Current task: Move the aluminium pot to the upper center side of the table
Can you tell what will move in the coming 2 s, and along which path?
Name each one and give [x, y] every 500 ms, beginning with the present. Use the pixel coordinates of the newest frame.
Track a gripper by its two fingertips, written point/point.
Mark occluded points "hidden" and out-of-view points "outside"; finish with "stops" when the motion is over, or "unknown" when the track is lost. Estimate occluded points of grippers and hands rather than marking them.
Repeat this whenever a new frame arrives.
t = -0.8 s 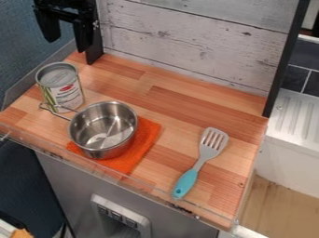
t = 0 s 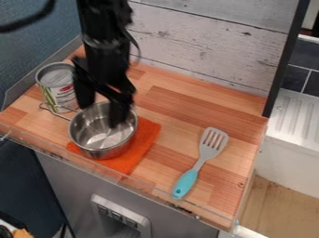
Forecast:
aluminium pot: [102, 130] [102, 130] [99, 129] [124, 105] [149, 81]
green and white tin can: [61, 87] [61, 87] [61, 87] [66, 82] [71, 77]
black robot gripper: [86, 107]/[115, 126] [99, 135]/[127, 154] [109, 145]/[122, 155] [134, 117]/[144, 127] [158, 89]/[167, 99]

